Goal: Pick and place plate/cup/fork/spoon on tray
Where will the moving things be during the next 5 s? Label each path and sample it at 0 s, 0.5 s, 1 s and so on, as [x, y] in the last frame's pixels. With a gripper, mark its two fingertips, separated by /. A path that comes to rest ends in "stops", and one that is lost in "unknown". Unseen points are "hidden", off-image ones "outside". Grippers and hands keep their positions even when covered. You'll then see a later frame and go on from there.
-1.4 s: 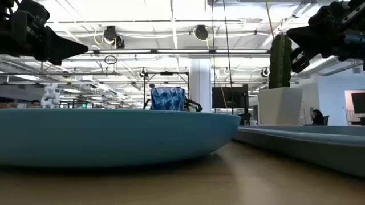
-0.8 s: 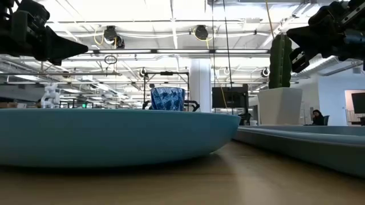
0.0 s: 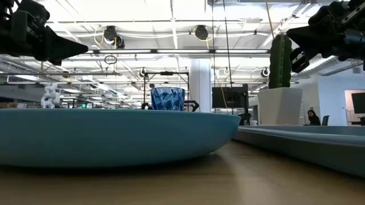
robot's left gripper: [88, 48]/[88, 48] [88, 48]/[88, 48] [89, 47]/[88, 47] outside outside outside outside outside outside outside outside
robot's right gripper: [290, 39]/[290, 39] [290, 39]/[290, 39] [285, 11]/[285, 11] outside outside outside outside [274, 38]/[274, 38] [345, 42]/[353, 46] [347, 56]/outside [252, 42]/[266, 61]

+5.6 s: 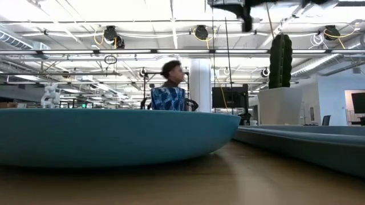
blue patterned cup: [168, 109] [168, 109] [168, 109] [168, 109] [168, 109] [168, 109] [168, 109] [182, 90] [202, 74] [228, 88] [243, 99]
robot's right gripper: outside/[213, 3] outside [177, 1]/[185, 15] [163, 27]/[172, 39] [181, 57]/[189, 64] [178, 76]/[187, 82] [182, 91]/[192, 96] [196, 100]/[197, 100] [229, 58]/[229, 58] [246, 73]/[246, 73] [253, 88]/[253, 88]

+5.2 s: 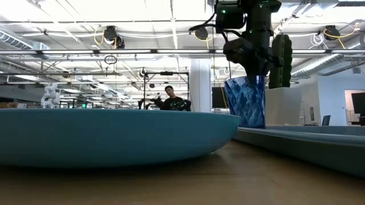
teal round plate: [108, 137] [108, 137] [108, 137] [108, 137] [108, 137] [108, 137] [108, 137] [108, 137] [113, 108] [139, 47] [167, 19]
robot's left gripper: outside outside outside outside [90, 19]/[87, 13] [101, 64]/[100, 47] [78, 102]/[78, 91] [78, 124]/[81, 115] [78, 128]/[79, 128] [106, 75]/[106, 75] [114, 53]/[114, 53]
robot's right gripper: [254, 89]/[254, 89] [249, 89]/[251, 89] [247, 88]/[254, 89] [247, 60]/[257, 65] [252, 39]/[261, 47] [261, 7]/[268, 19] outside/[268, 2] outside/[256, 0] outside outside outside

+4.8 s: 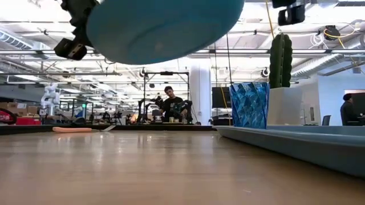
teal round plate: [165, 22] [169, 15] [173, 8] [182, 10] [206, 4] [252, 8] [294, 26] [321, 68] [324, 97] [325, 103] [326, 106]
robot's left gripper: [114, 60]/[114, 60] [118, 39]/[118, 39] [125, 36]/[126, 36] [128, 32]/[129, 31] outside outside outside outside outside stops
robot's right gripper: outside outside/[242, 6] outside/[234, 10] [238, 20]/[239, 22] [246, 12]/[246, 13] [258, 10]/[258, 11] [336, 29]/[336, 29] outside outside outside outside

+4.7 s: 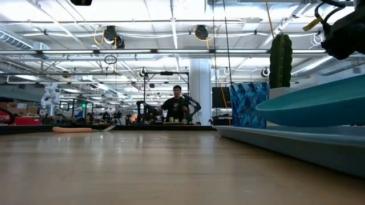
teal round plate: [326, 103] [326, 109] [326, 114] [330, 118] [330, 120] [330, 122] [327, 127] [330, 129] stops

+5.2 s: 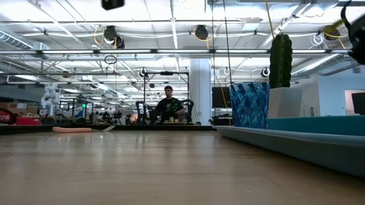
robot's left gripper: outside [220, 2]/outside [242, 62]/[249, 50] [228, 82]/[238, 71] [221, 86]/[232, 76] [240, 103]/[250, 92] [232, 121]/[244, 111] [228, 142]/[255, 118] [223, 151]/[252, 128] [229, 147]/[251, 128] [245, 134]/[257, 123]
robot's right gripper: outside outside/[322, 8] outside outside outside outside stops

